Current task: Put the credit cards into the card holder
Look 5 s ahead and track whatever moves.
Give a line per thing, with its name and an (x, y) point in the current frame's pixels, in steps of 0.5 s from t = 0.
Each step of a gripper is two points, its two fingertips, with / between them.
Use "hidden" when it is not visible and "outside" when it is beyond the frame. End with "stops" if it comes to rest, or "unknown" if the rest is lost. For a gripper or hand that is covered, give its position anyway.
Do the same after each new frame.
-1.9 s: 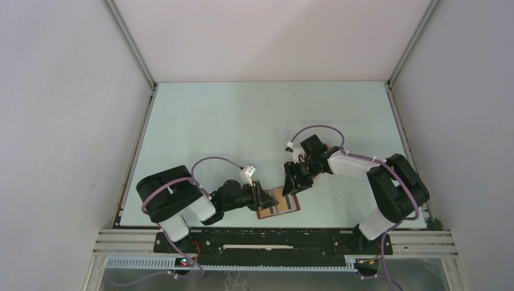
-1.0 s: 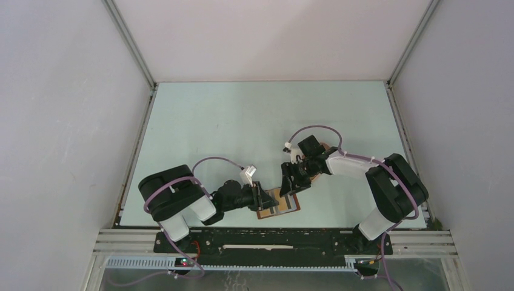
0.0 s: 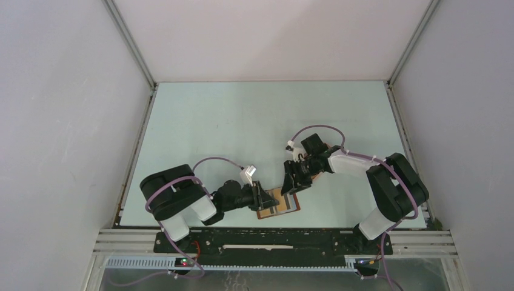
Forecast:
robot's left gripper: (276, 202)/(279, 202) (276, 201)/(279, 202) (273, 200)/(277, 200) (267, 196)/(271, 197) (255, 196)/(262, 198) (258, 198)/(264, 199) (260, 202)/(266, 202) (258, 205)/(265, 205) (259, 205)/(265, 205) (260, 204)/(266, 204) (256, 201)/(263, 202)

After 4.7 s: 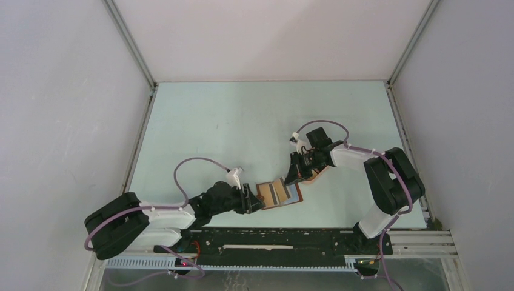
robot's left gripper: (258, 203)/(264, 204) (255, 200)/(261, 201) (252, 192)/(260, 194) (254, 186)/(265, 191) (261, 189)/(270, 194) (267, 193)/(275, 197) (270, 191)/(277, 196) (270, 191)/(277, 195) (271, 191)/(278, 196) (278, 180)/(286, 184) (289, 165)/(296, 165)
robot's right gripper: (285, 183)/(285, 183) (274, 188)/(276, 188) (270, 190)/(273, 189) (297, 163)/(302, 152) (300, 159)/(310, 150) (302, 163)/(311, 160) (301, 168)/(307, 166) (298, 168)/(302, 168) (297, 172)/(300, 172) (305, 166)/(305, 166) (307, 157)/(307, 157)

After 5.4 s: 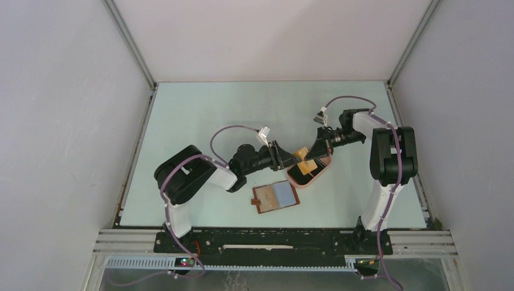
orange credit card: (305, 158) (305, 159) (304, 159) (304, 159) (304, 158) (306, 157) (308, 156) (310, 155) (312, 154) stops

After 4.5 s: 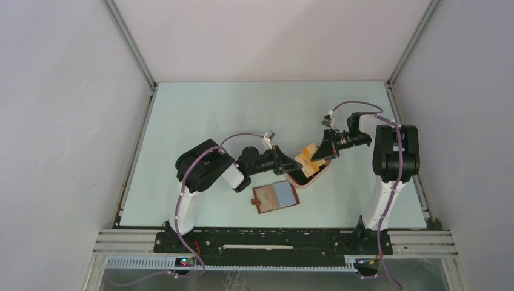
orange credit card: (314, 154) (316, 155) (317, 155) (312, 157) (297, 176) (285, 191) stops
robot's left gripper: (302, 165)/(302, 165) (301, 168)/(301, 168) (297, 169)/(299, 168) (287, 169)/(290, 169) (263, 178)/(268, 180) (255, 188)/(260, 190) (259, 196)/(263, 197) (255, 196)/(260, 197) (254, 197)/(261, 197) (258, 195)/(263, 195) (259, 194)/(264, 194)
robot's right gripper: (312, 159)/(312, 160) (315, 158)/(315, 158) (315, 158)/(315, 158) (314, 157)/(314, 157) (294, 176)/(294, 176) (284, 193)/(284, 193) stops

